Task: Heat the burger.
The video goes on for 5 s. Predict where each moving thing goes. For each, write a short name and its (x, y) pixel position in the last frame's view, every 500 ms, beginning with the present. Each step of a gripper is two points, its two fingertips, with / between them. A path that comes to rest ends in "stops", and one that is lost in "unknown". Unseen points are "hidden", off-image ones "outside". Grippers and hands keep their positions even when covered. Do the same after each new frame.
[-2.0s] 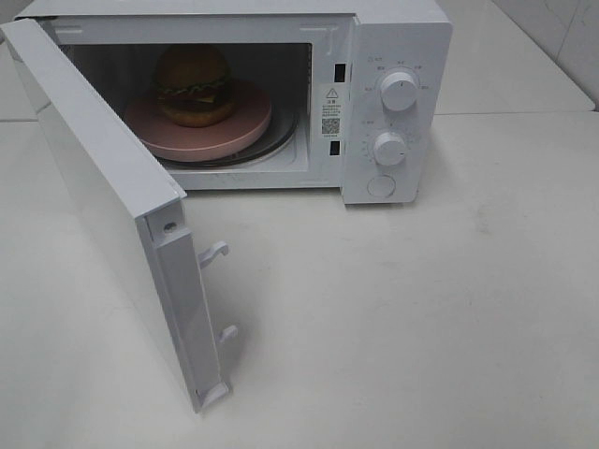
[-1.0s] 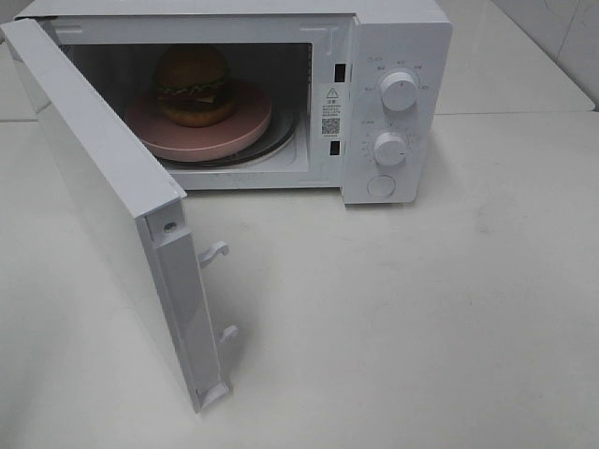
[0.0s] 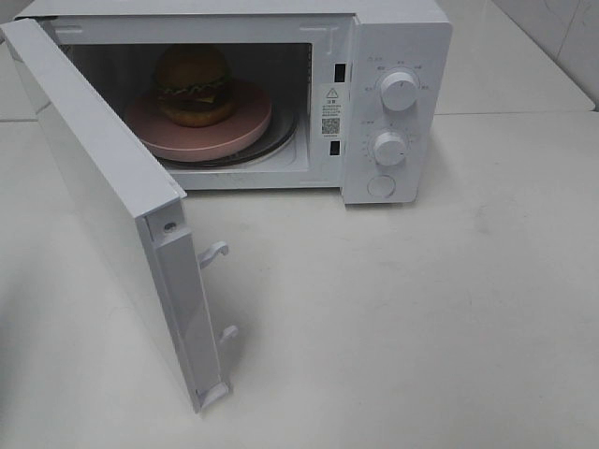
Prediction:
white microwave door: (118, 208) (118, 208) (118, 208) (122, 205) (145, 188) (177, 153) (183, 138) (188, 123) (192, 114) stops
left gripper: outside outside outside outside (65, 106)/(71, 117) (117, 87)/(124, 97) (188, 75)/(196, 83) (259, 63)/(268, 68) (301, 79)/(309, 84) (300, 135)/(304, 144) (288, 196)/(289, 207)

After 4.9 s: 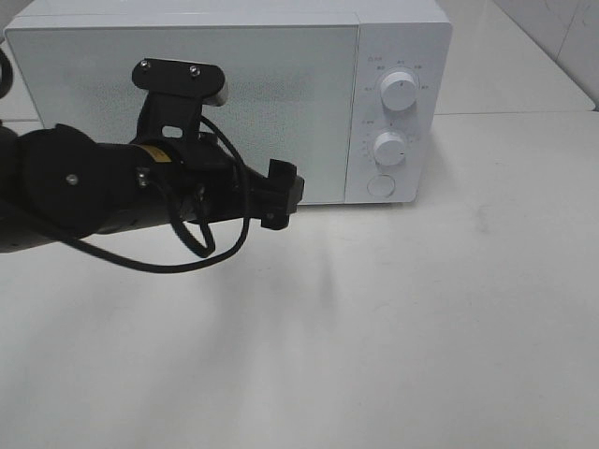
left gripper: (299, 181)/(300, 192) (209, 244)/(208, 256) (16, 258)/(12, 271) outside outside outside outside outside outside outside outside

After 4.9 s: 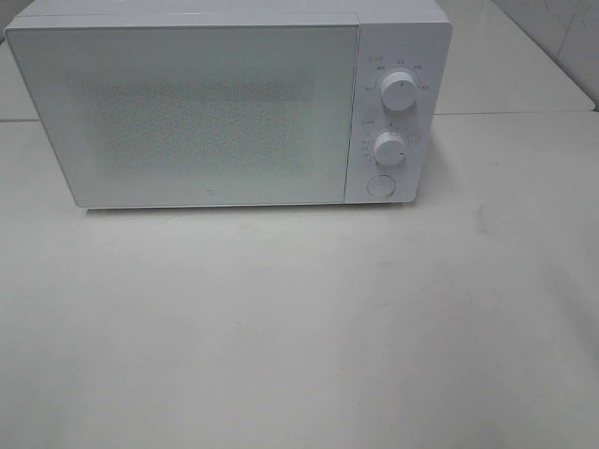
right gripper: outside outside (545, 75)/(554, 58) (517, 116)/(525, 102) (457, 148)/(481, 145) (403, 166)/(460, 167) (373, 163)/(441, 162) (365, 154)/(431, 155) (358, 140)/(423, 143) stops

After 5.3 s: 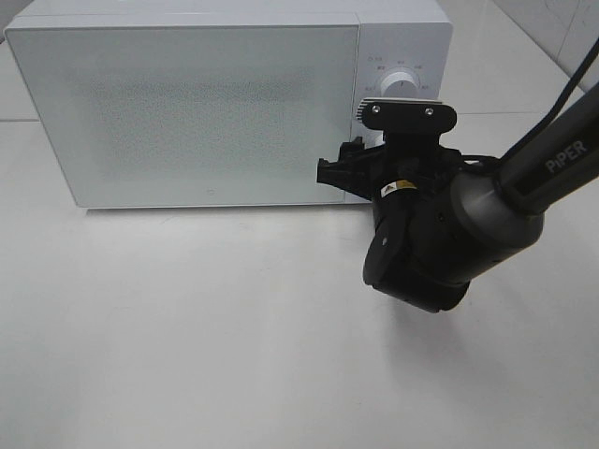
right gripper: (358, 142)/(419, 144) (354, 154)/(417, 154) (351, 156)/(415, 152) (351, 152)/(415, 148) (355, 149)/(417, 147) (353, 147)/(415, 147) (355, 144)/(414, 148) (362, 142)/(412, 147) (370, 143)/(407, 148) (373, 143)/(406, 150) (374, 140)/(405, 154)

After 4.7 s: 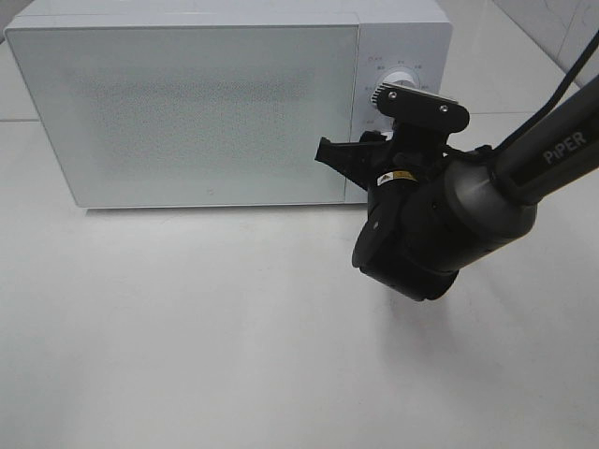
right gripper: (373, 142)/(406, 152) (376, 138)/(404, 157) (380, 135)/(400, 161) (385, 133)/(395, 164) (391, 132)/(388, 166) (397, 134)/(382, 164) (397, 134)/(382, 164) (388, 131)/(383, 187) (357, 158)/(385, 217) (334, 226)/(366, 246) (321, 315)/(334, 275)

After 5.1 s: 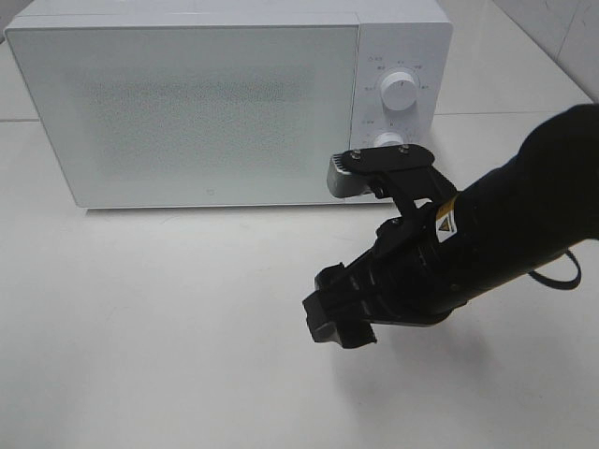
right gripper: (318, 333)/(328, 281) (393, 348)/(408, 299) (517, 333)/(504, 305) outside outside outside outside outside outside outside outside

